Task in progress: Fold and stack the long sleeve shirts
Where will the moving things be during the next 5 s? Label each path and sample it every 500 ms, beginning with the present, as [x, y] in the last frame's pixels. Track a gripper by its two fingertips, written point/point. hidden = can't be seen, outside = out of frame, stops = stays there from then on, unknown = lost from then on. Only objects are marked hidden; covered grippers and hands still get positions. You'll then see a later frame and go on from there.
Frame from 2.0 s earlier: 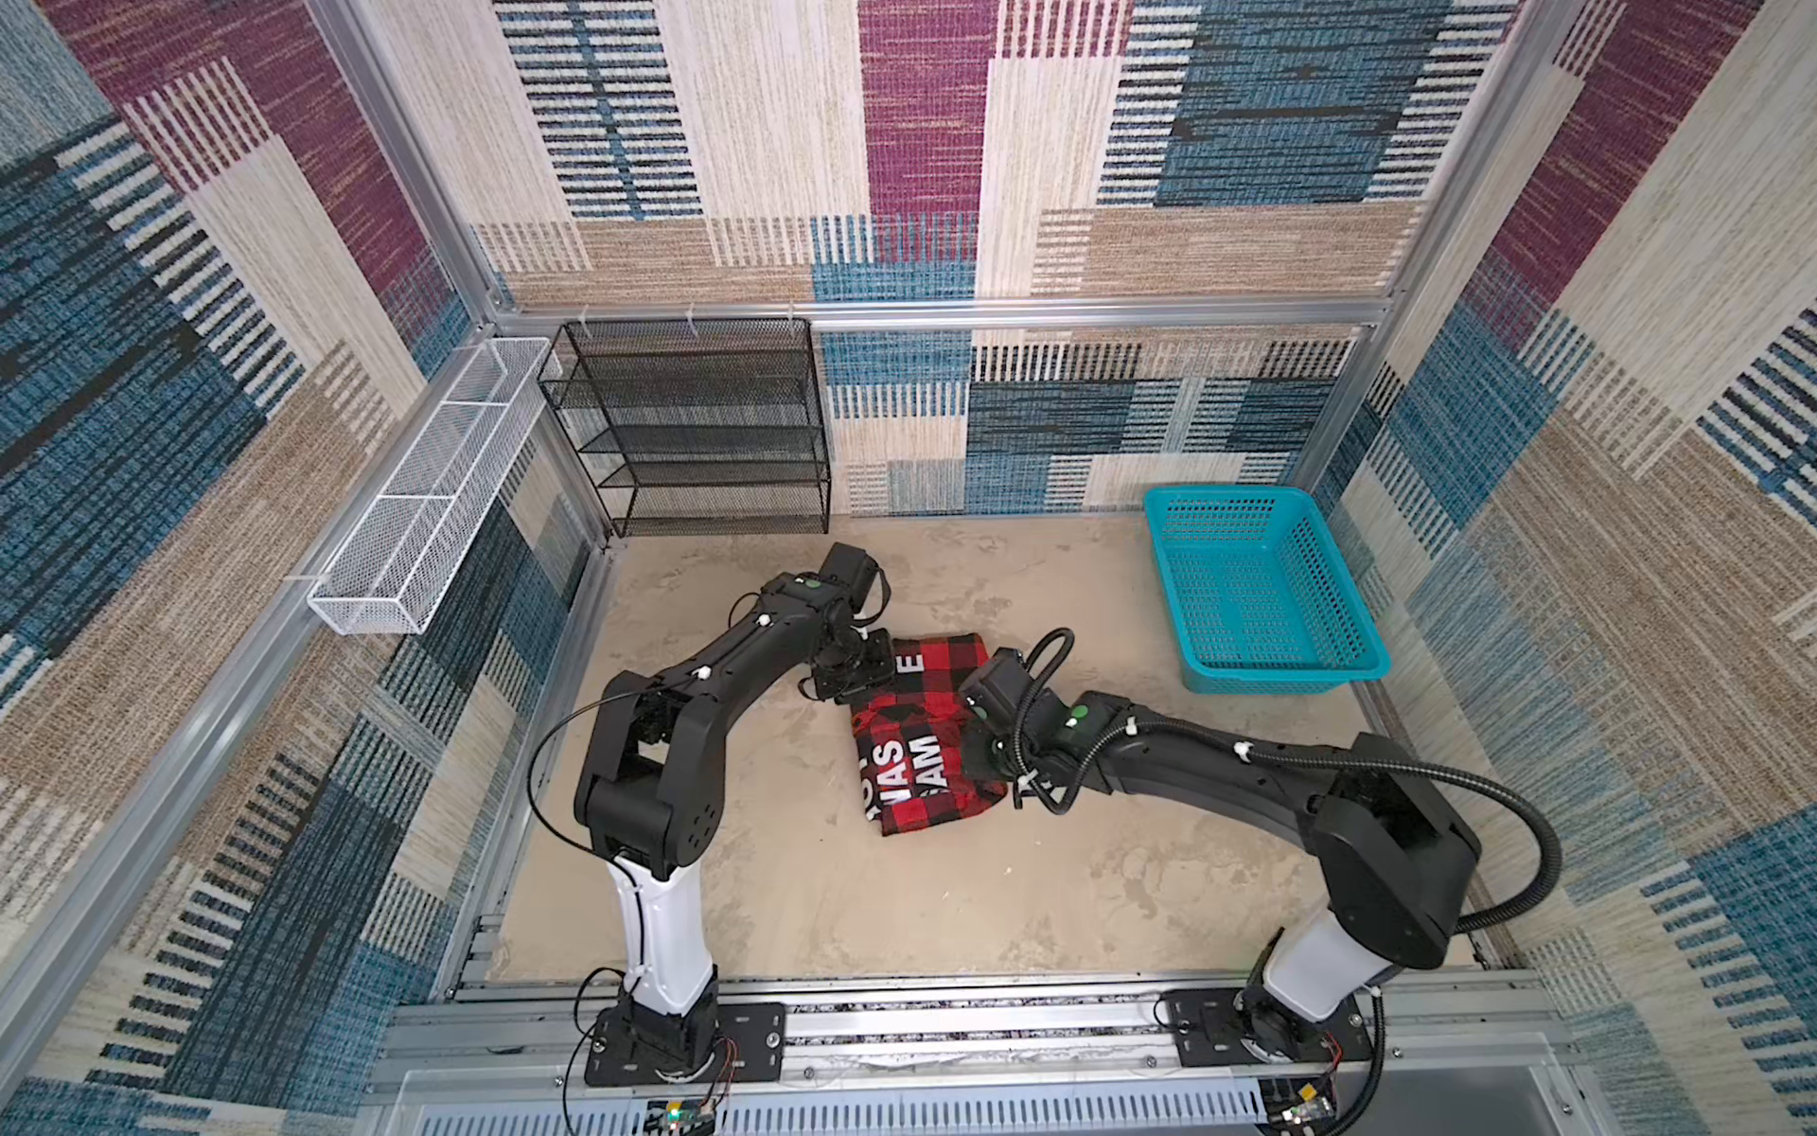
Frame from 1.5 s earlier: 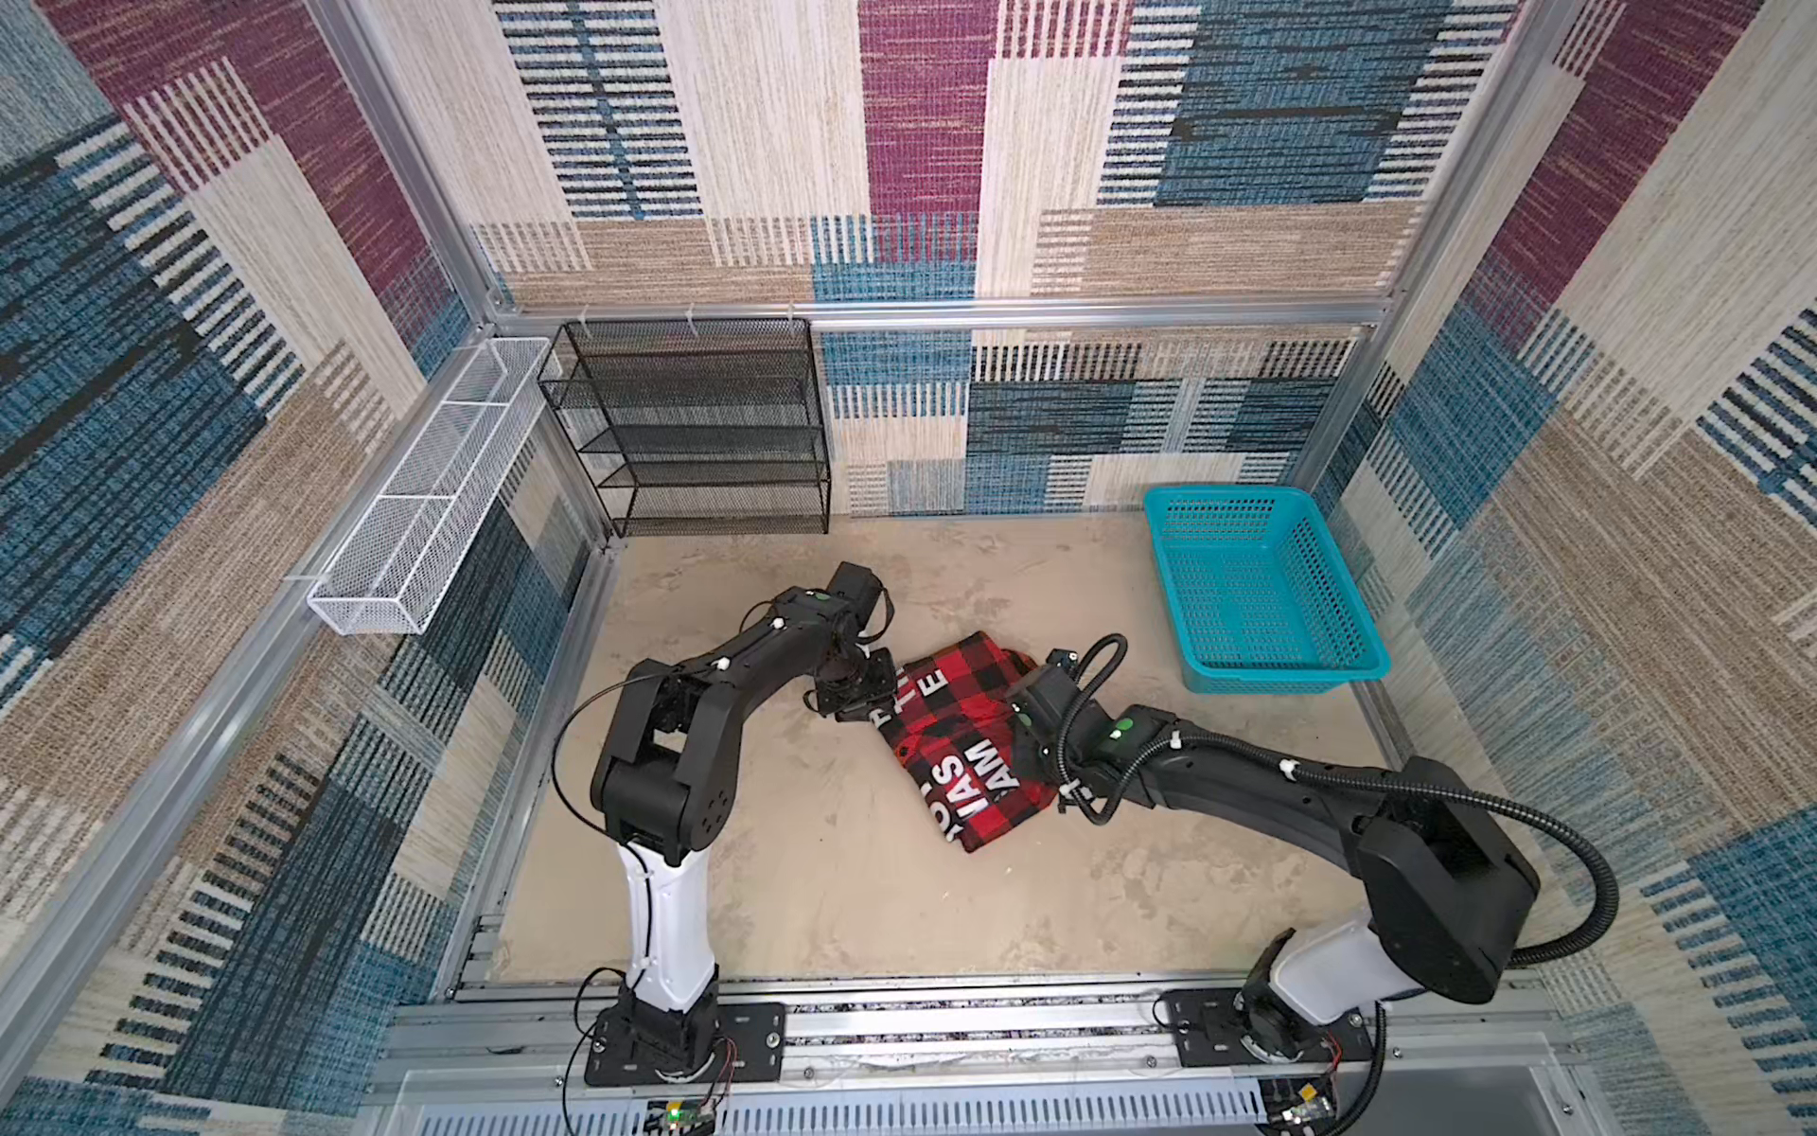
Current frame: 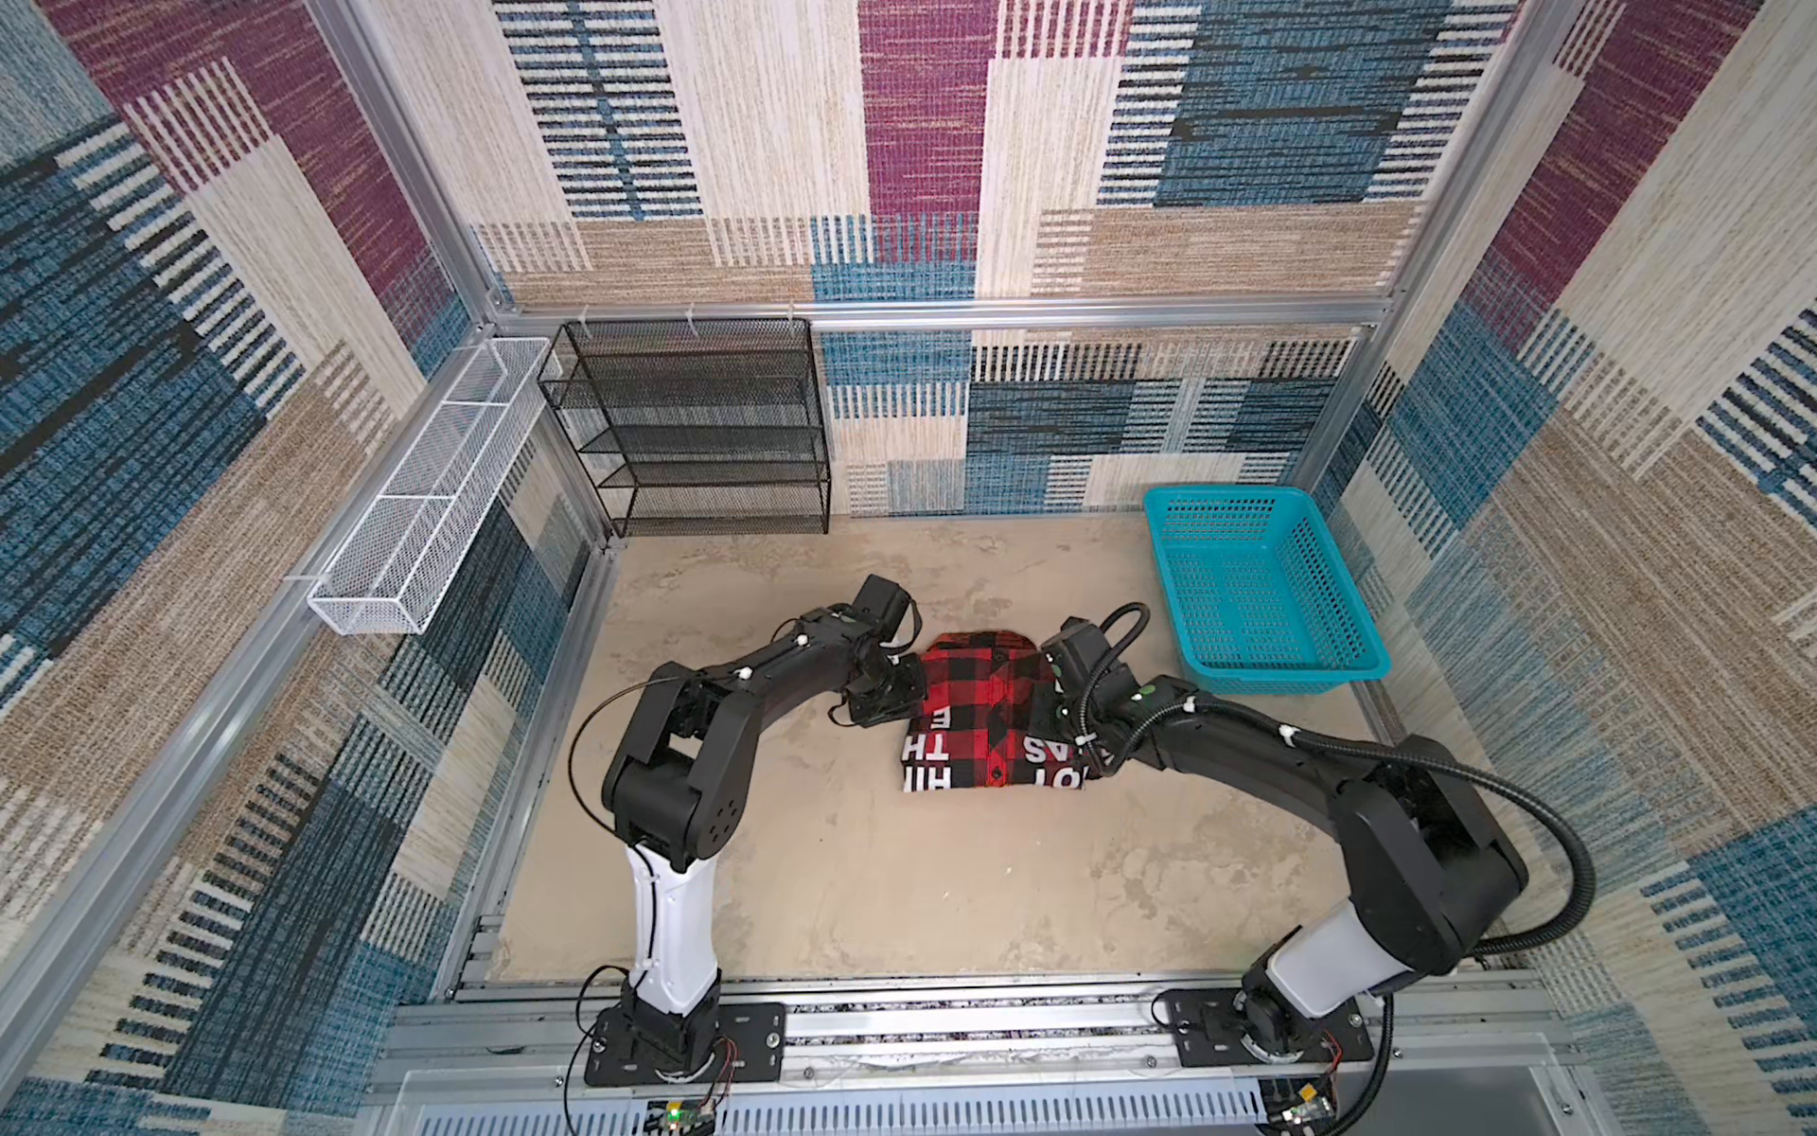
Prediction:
red and black plaid shirt: [996, 713] [999, 713] [998, 714] [995, 716] [990, 712] [991, 705] [1036, 699] [1119, 715] [1103, 732] [1054, 736] [1022, 730]
robot's left gripper: [916, 712]/[916, 712] [925, 675]/[928, 674] [944, 718]/[944, 718] [939, 723]/[939, 723] [943, 717]/[943, 717] [943, 710]/[943, 710] [888, 657]/[910, 650] [853, 702]/[873, 696] [854, 725]/[873, 719] [829, 742]/[846, 735] [789, 747]/[805, 738]
robot's right gripper: [1023, 711]/[1052, 716] [1053, 687]/[1104, 703] [1052, 716]/[1102, 731] [1019, 702]/[1058, 712] [1008, 707]/[1033, 720] [1010, 701]/[1015, 704] [1036, 678]/[1043, 679] [1123, 695]/[1133, 696] [1103, 710]/[1113, 707] [1006, 710]/[1028, 701] [898, 697]/[959, 681]

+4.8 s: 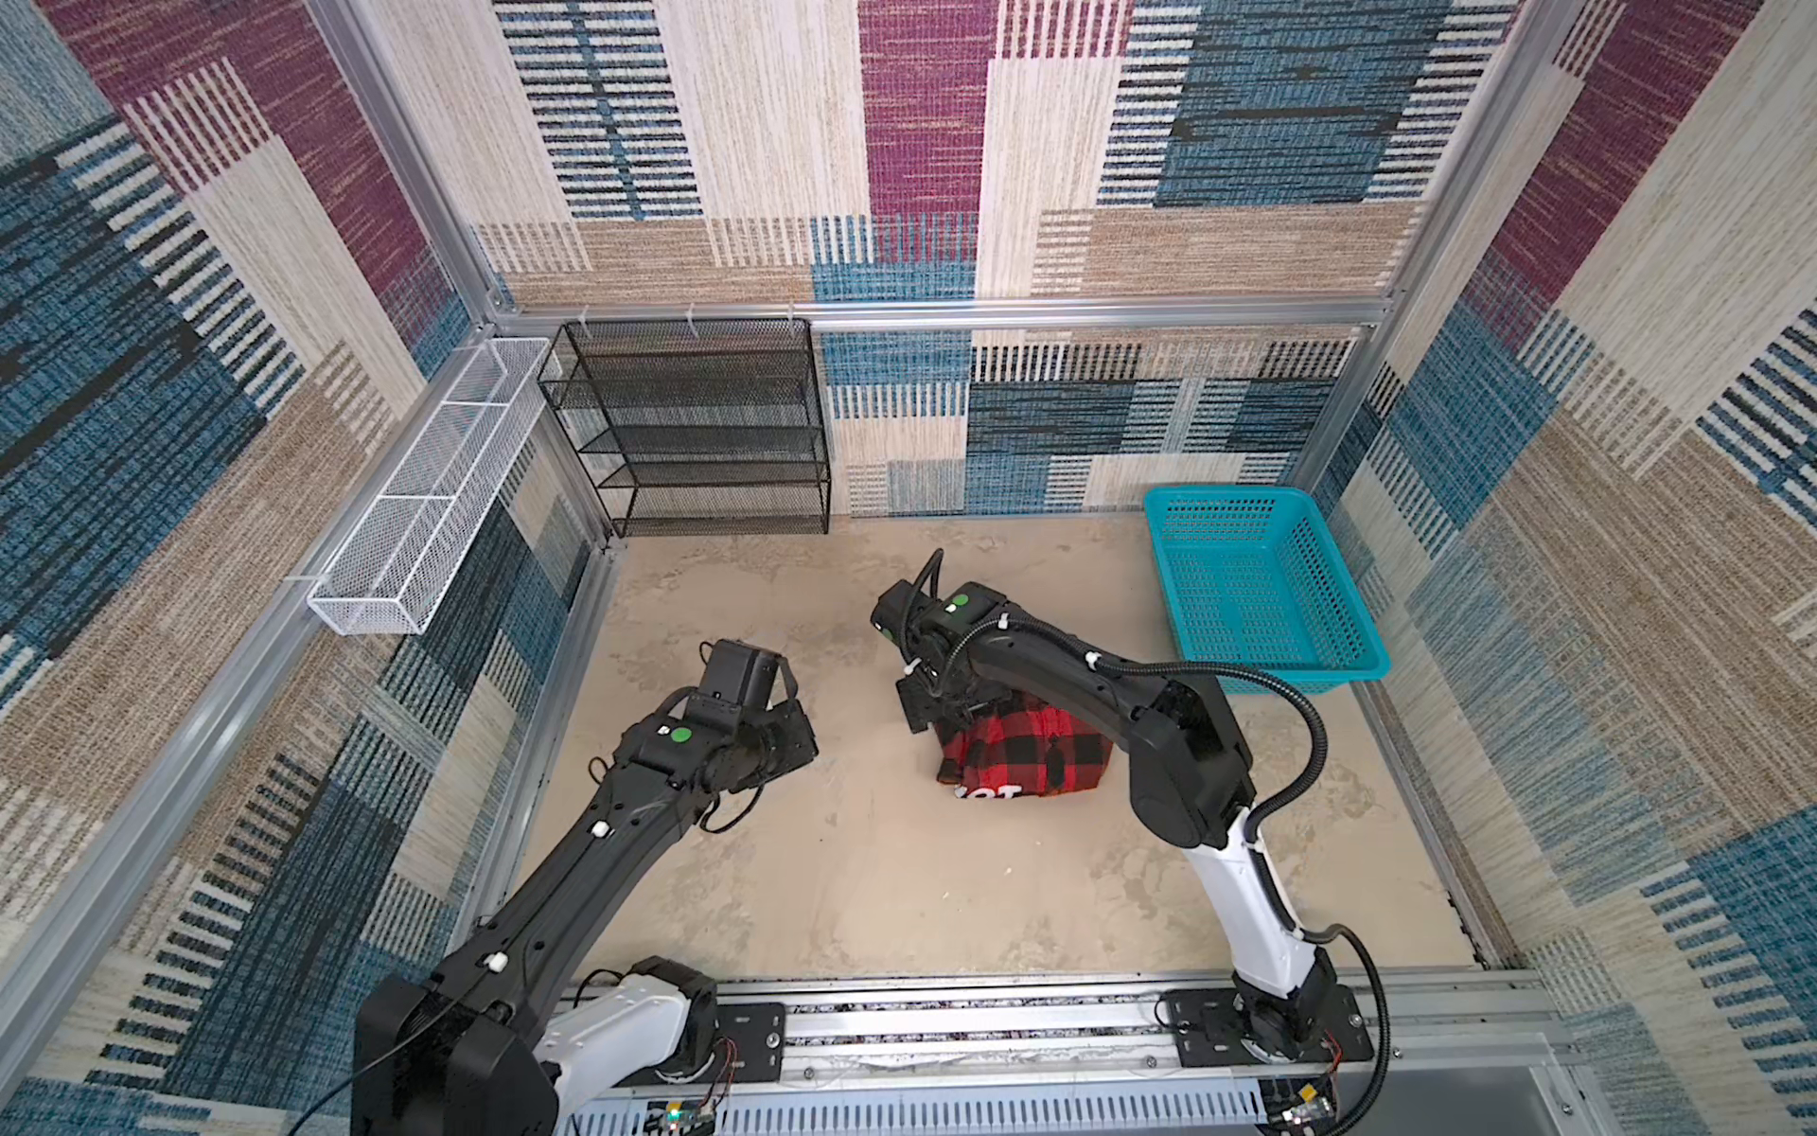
red and black plaid shirt: [1022, 733] [1022, 727] [1025, 719] [1025, 719] [1004, 728] [983, 729] [968, 726] stops
robot's left gripper: [793, 746]/[810, 738] [857, 733]/[862, 731] [977, 702]/[977, 702] [981, 720]/[992, 719] [940, 749]/[940, 749] [939, 749]/[939, 749] [912, 702]/[913, 702] [918, 731]/[918, 731] [906, 745]/[910, 744] [905, 666]/[909, 664] [917, 695]/[918, 694]
robot's right gripper: [926, 718]/[983, 699] [974, 691]/[1021, 686] [1075, 704]/[1119, 710] [1094, 708]/[1148, 719] [1084, 720]/[1138, 731] [1044, 741]/[1089, 752] [1059, 718]/[1090, 724] [992, 740]/[1009, 742] [1013, 751]/[1034, 753] [989, 688]/[1010, 689] [963, 703]/[980, 704]

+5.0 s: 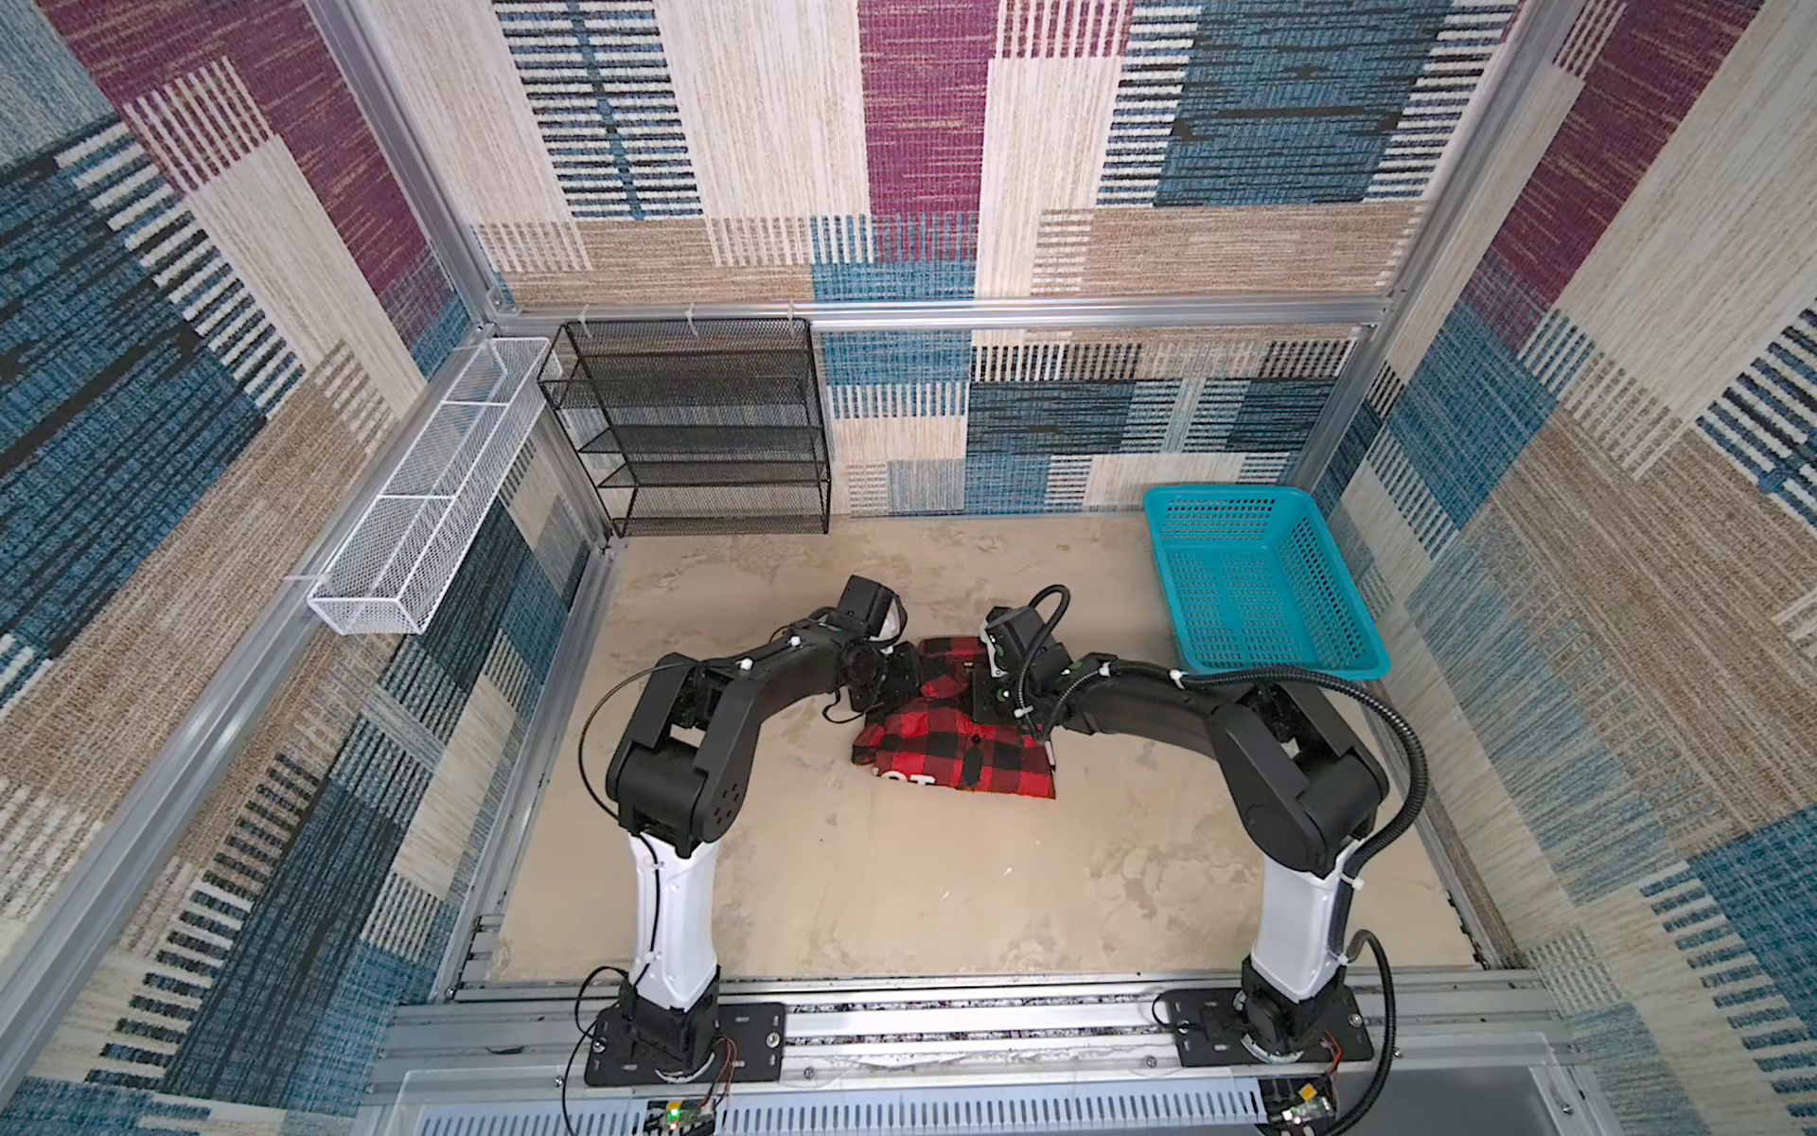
robot's left gripper: [915, 693]/[918, 692] [895, 630]/[911, 623] [904, 656]/[929, 648] [916, 657]/[938, 652] [931, 655]/[931, 655] [920, 628]/[921, 628] [883, 608]/[907, 604] [913, 691]/[913, 691] [904, 676]/[911, 672] [897, 728]/[902, 726] [893, 735]/[901, 730]
robot's right gripper: [963, 702]/[980, 702] [978, 635]/[1008, 637] [1003, 658]/[1040, 660] [1003, 657]/[1036, 659] [1012, 657]/[1026, 658] [1007, 646]/[1019, 647] [1000, 624]/[1038, 626] [975, 691]/[993, 694] [977, 669]/[1005, 674] [950, 700]/[973, 702] [943, 684]/[971, 687]

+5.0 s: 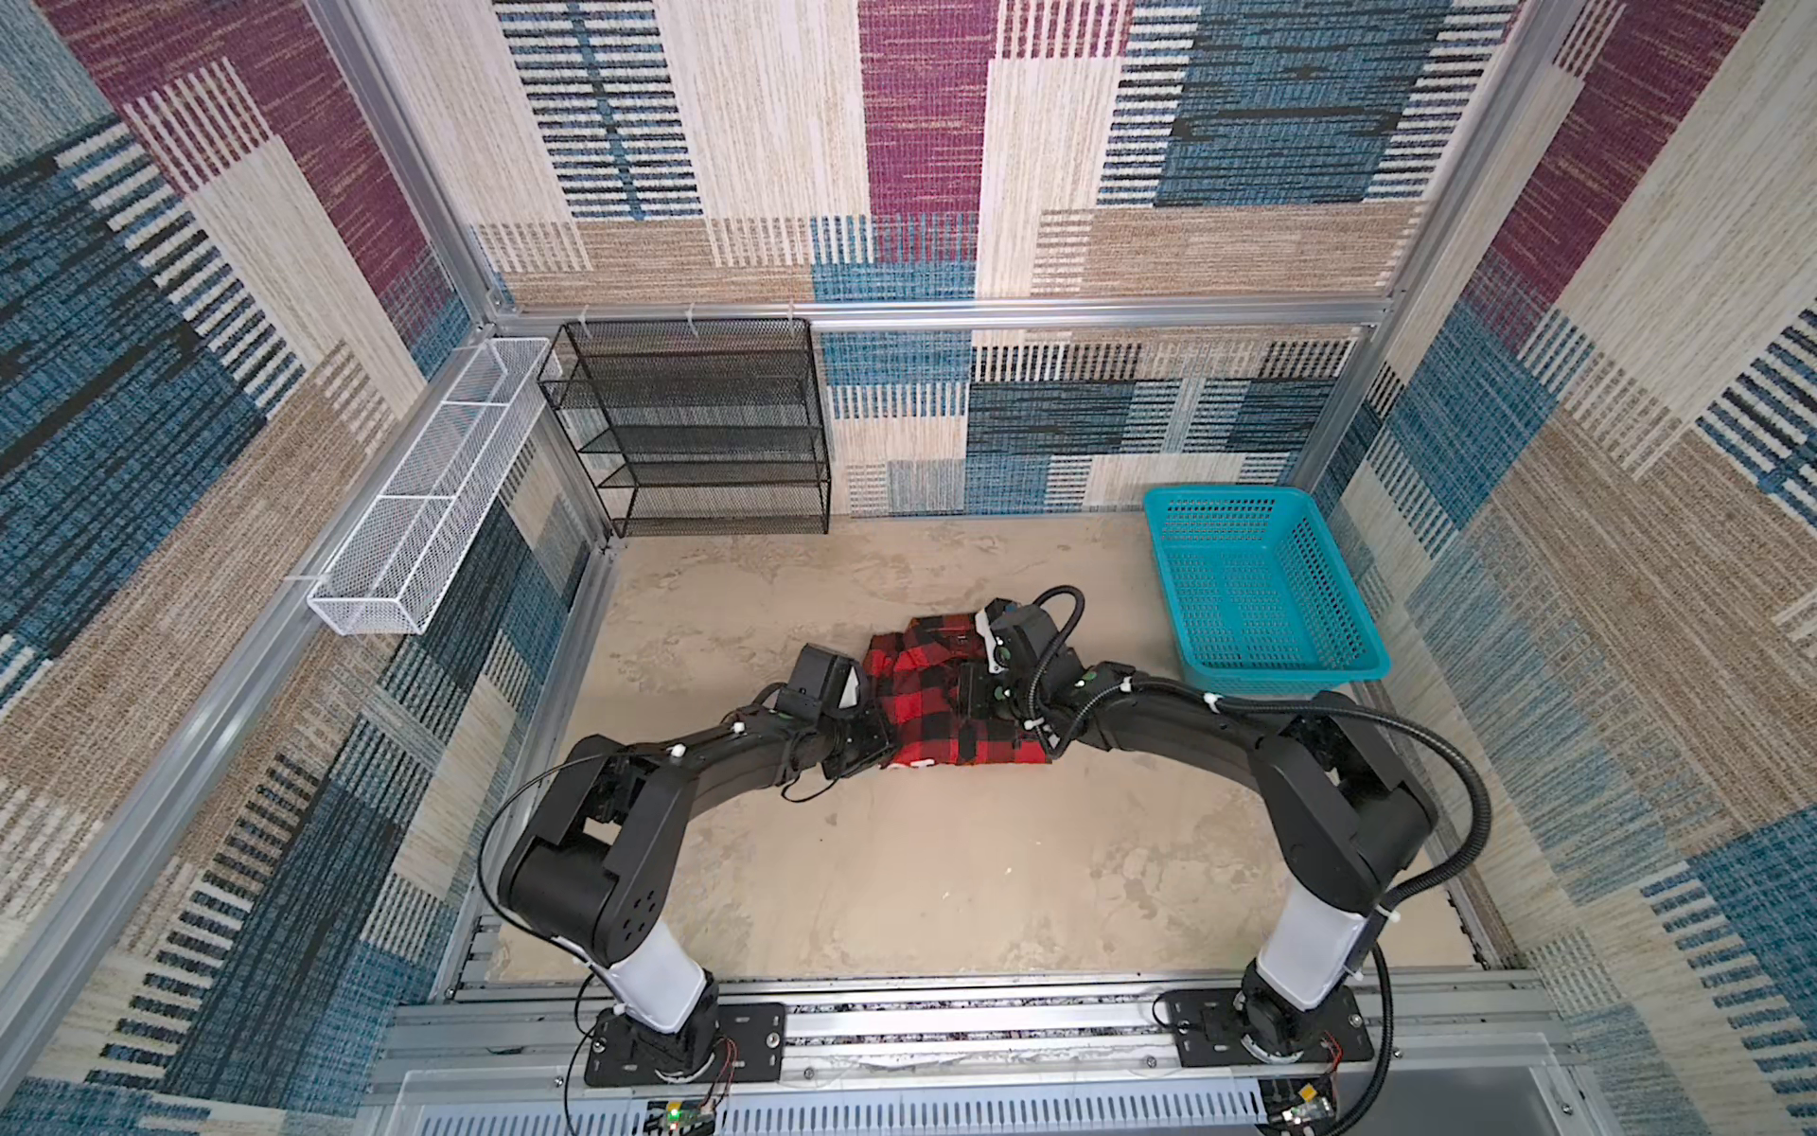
red and black plaid shirt: [954, 693] [955, 693] [957, 693] [916, 684] [841, 667] [765, 651] [750, 648] stops
robot's left gripper: [894, 743]/[901, 739] [894, 669]/[915, 659] [955, 701]/[974, 692] [943, 702]/[960, 693] [847, 675]/[861, 667] [767, 655]/[787, 641] [698, 646]/[758, 615] [626, 738]/[697, 705] [651, 725]/[719, 702] [674, 699]/[740, 688] [690, 677]/[756, 673]
robot's right gripper: [943, 692]/[969, 694] [1036, 636]/[1086, 647] [1100, 651]/[1153, 667] [1097, 649]/[1150, 665] [1093, 640]/[1145, 656] [1094, 636]/[1147, 652] [1130, 651]/[1200, 672] [1177, 708]/[1257, 722] [1210, 700]/[1289, 719] [1186, 671]/[1261, 678] [1193, 679]/[1271, 683]

